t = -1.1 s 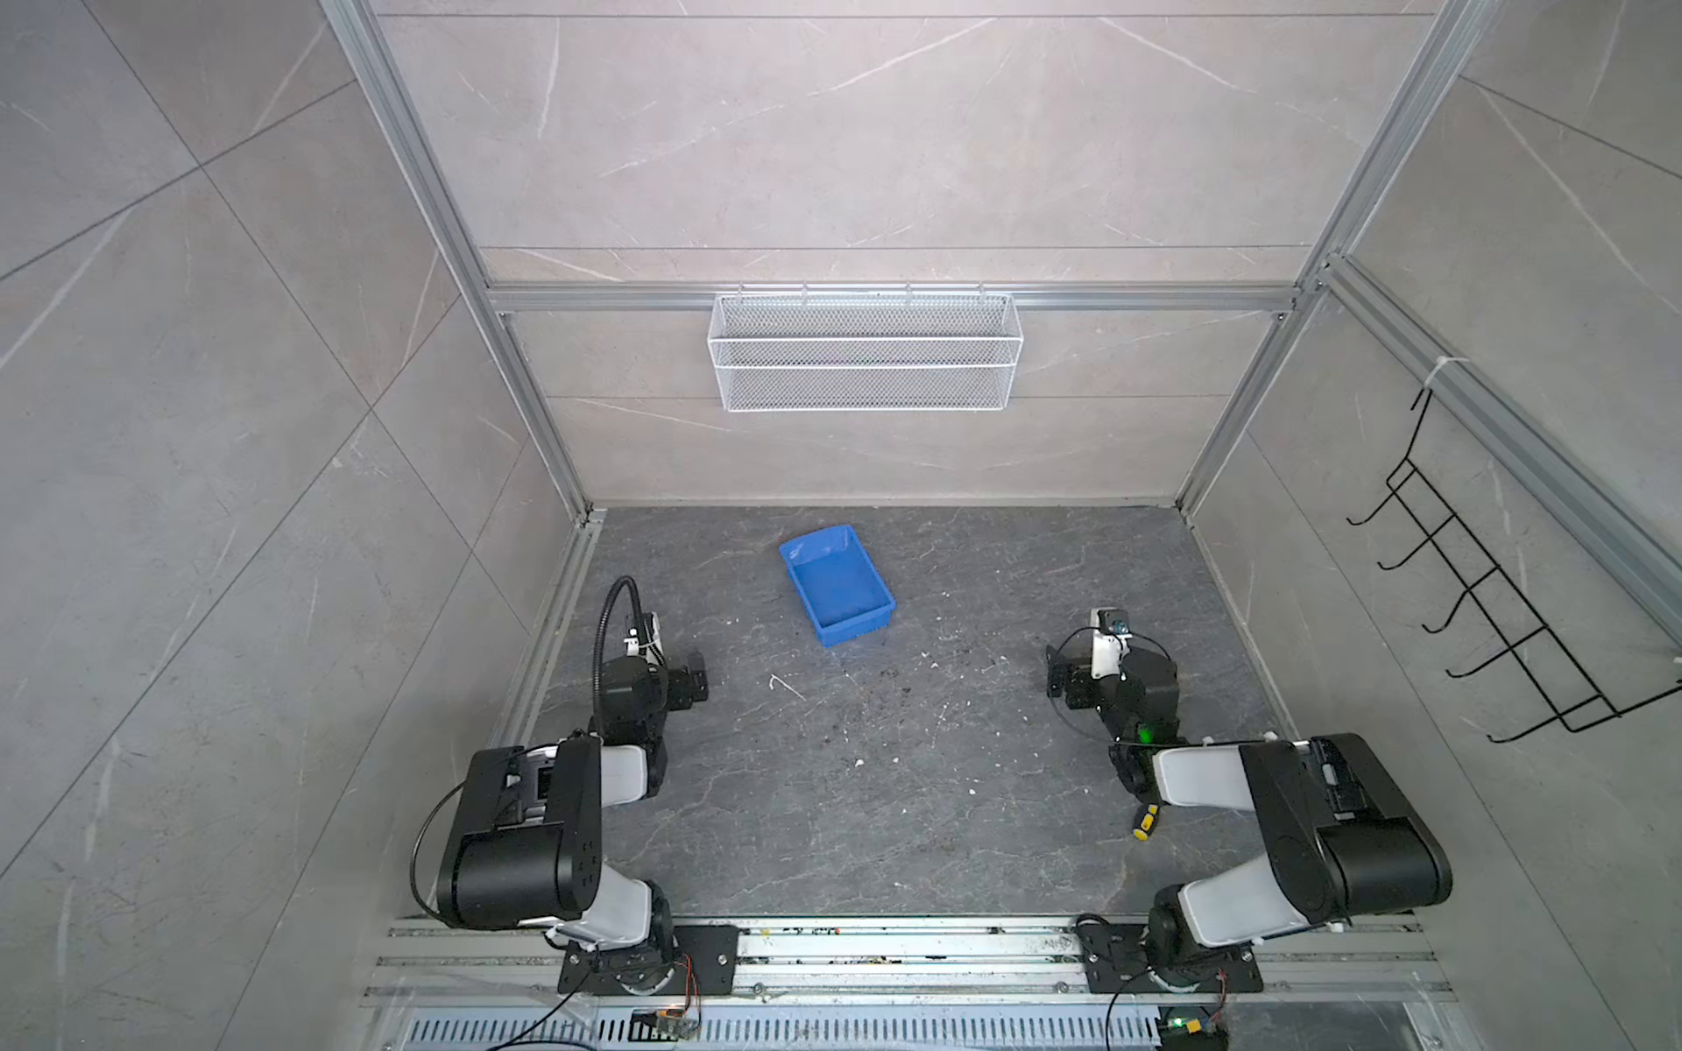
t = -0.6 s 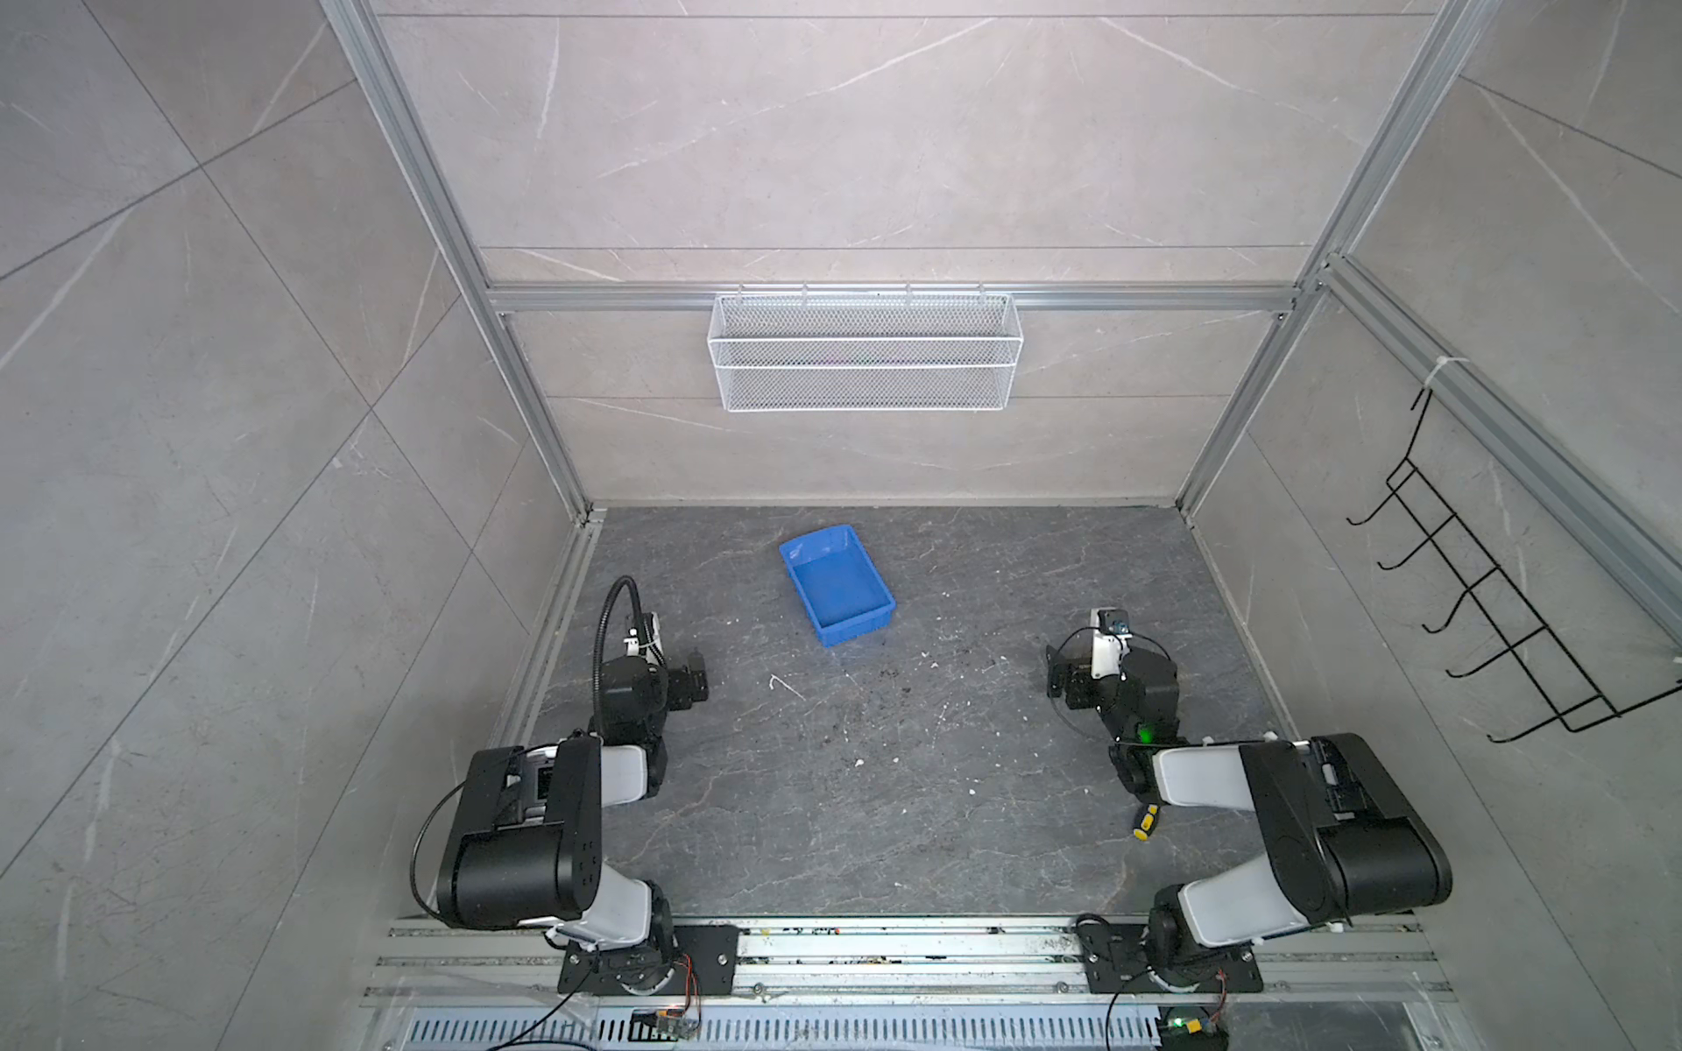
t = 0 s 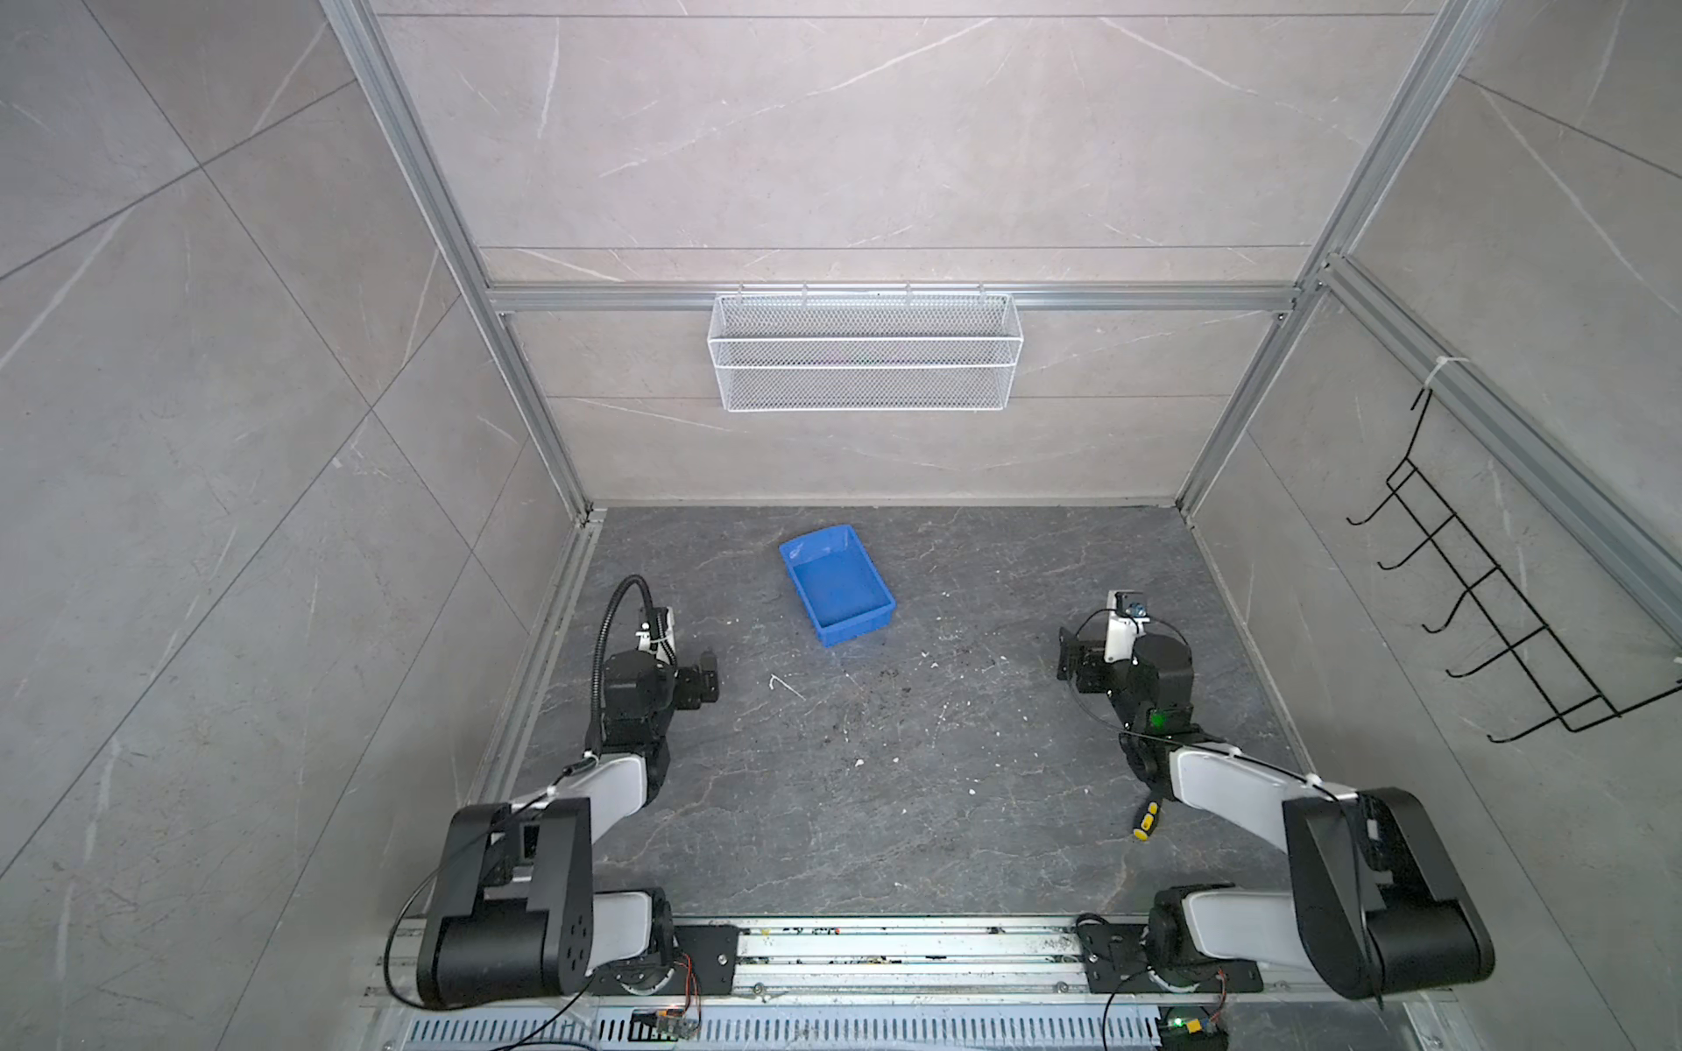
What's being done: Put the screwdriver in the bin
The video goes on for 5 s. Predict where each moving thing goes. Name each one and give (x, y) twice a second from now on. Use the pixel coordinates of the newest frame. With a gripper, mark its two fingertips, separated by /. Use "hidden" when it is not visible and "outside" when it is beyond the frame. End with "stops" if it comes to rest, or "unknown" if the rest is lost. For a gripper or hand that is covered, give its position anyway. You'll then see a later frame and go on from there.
yellow and black screwdriver: (1151, 809) (1151, 809) (1151, 809) (1151, 809) (1145, 803) (1144, 797) (1146, 791) (1139, 744) hidden hidden hidden
left gripper: (710, 652)/(631, 649) (787, 670)/(722, 643) (854, 723)/(817, 667) (867, 749)/(837, 694) (870, 754)/(841, 699) (869, 756)/(840, 701) (867, 759)/(838, 704) (865, 759)/(836, 704) (853, 752)/(817, 697) (837, 735)/(788, 686) (823, 717)/(770, 675)
right gripper: (1064, 631)/(1143, 631) (1105, 654)/(1179, 668) (1127, 720)/(1196, 741) (1108, 775)/(1180, 807) (1127, 796)/(1158, 811) (1134, 794)/(1155, 805) (1135, 788)/(1156, 799) (1128, 742)/(1149, 750) (1091, 684)/(1111, 688) (1018, 640)/(1037, 641) (928, 612)/(946, 612)

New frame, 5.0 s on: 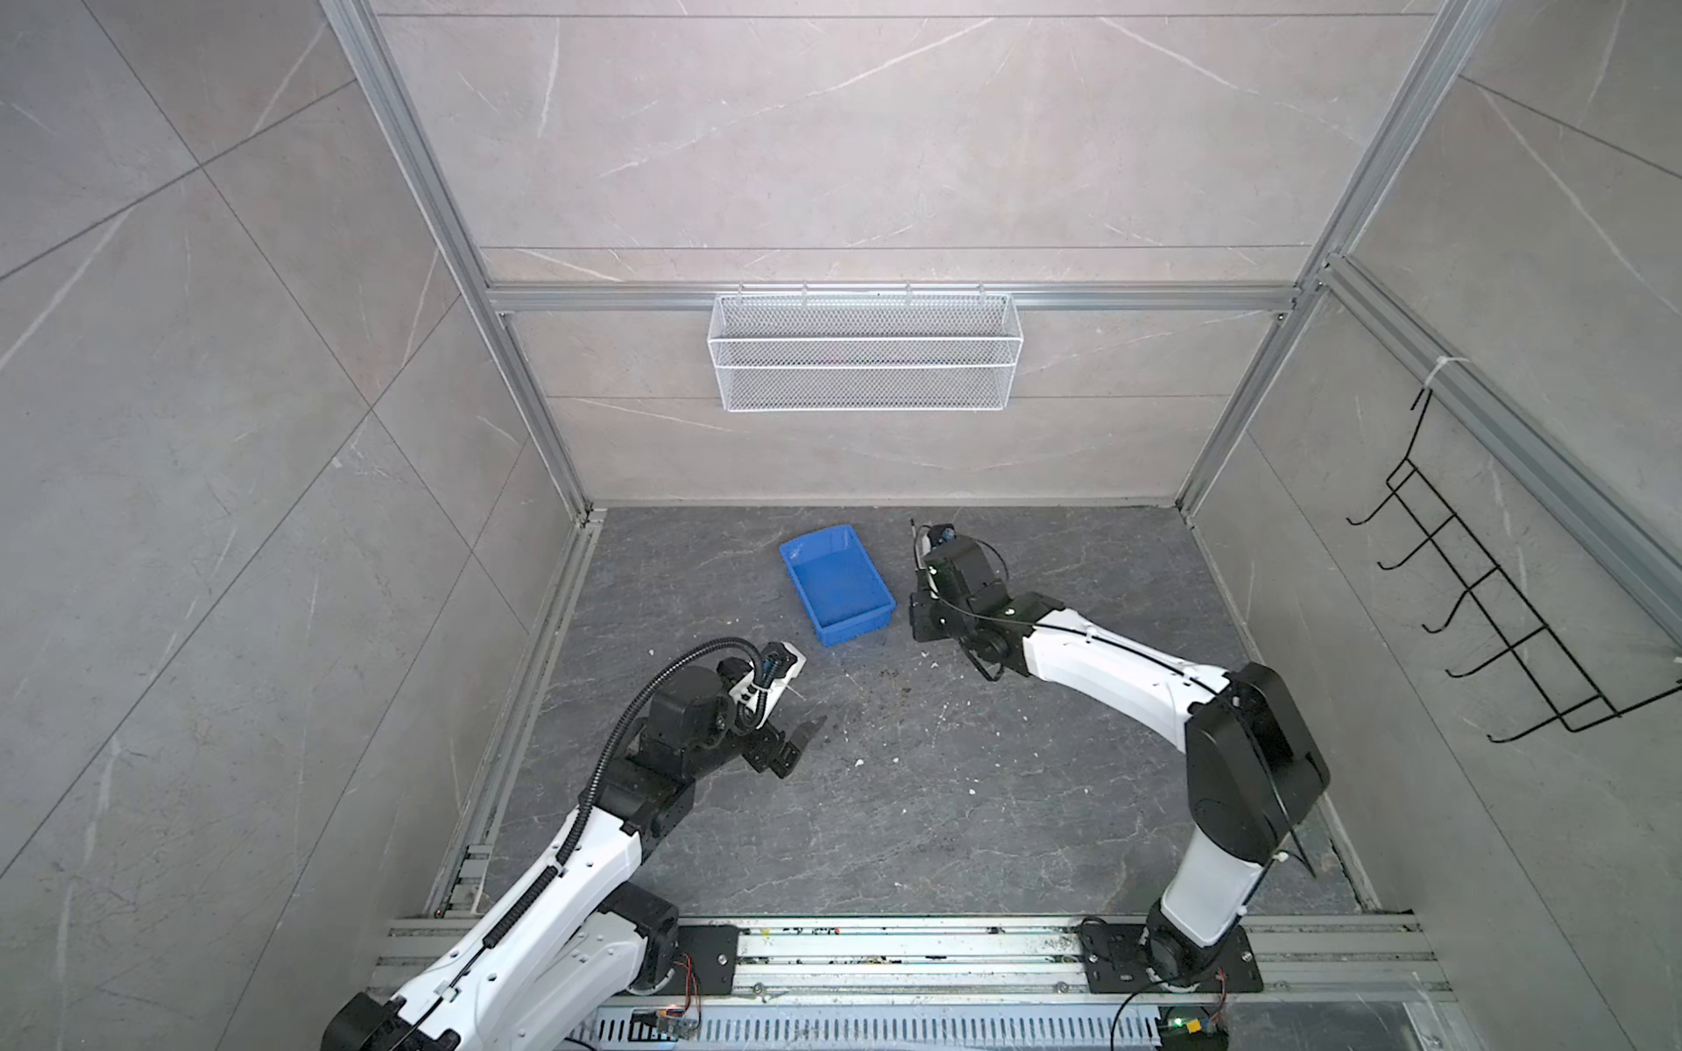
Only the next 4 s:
left gripper: (823, 717)/(770, 675) (817, 712)/(764, 672) (812, 707)/(757, 670) (812, 707)/(757, 670) (812, 707)/(757, 670) (808, 701)/(751, 668) (785, 681)/(718, 665) (742, 680)/(668, 673) (711, 667)/(633, 666)
right gripper: (928, 612)/(946, 612) (871, 596)/(889, 596) (844, 591)/(862, 591) (837, 591)/(855, 591) (827, 591)/(860, 591) (831, 570)/(887, 568) (901, 588)/(974, 582) (1001, 631)/(1079, 625) (1048, 650)/(1127, 649)

